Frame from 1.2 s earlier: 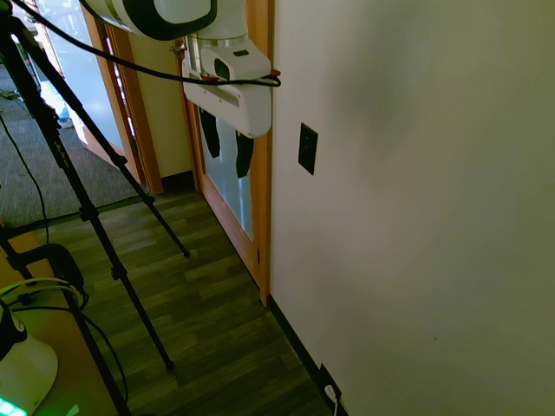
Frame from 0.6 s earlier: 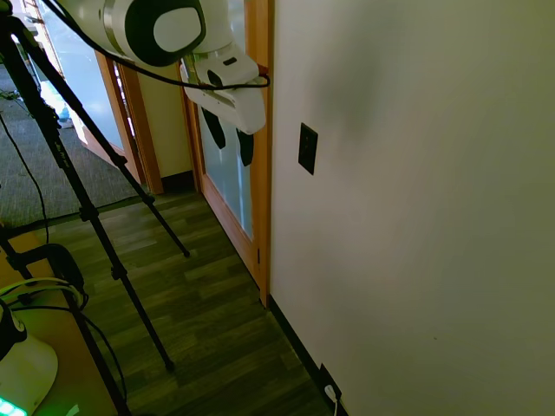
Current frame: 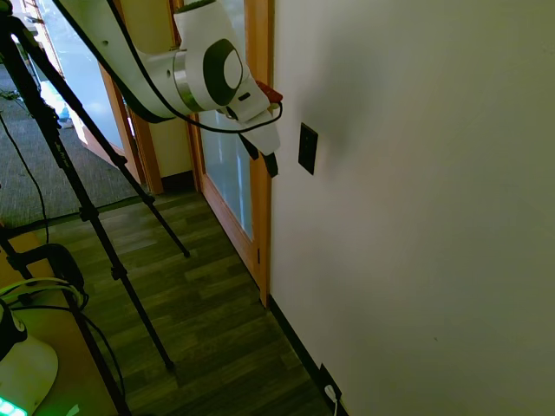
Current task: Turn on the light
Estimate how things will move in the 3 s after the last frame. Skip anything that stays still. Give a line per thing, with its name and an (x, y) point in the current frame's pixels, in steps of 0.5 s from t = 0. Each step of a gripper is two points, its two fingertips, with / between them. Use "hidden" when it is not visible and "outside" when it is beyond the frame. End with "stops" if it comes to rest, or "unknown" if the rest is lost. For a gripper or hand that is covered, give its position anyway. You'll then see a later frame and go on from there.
robot gripper: (256, 159)/(274, 177) (271, 161)/(288, 178) (284, 157)/(300, 174) (289, 158)/(303, 172) (296, 164)/(305, 171) (301, 167)/(307, 169) (304, 159)/(309, 162)

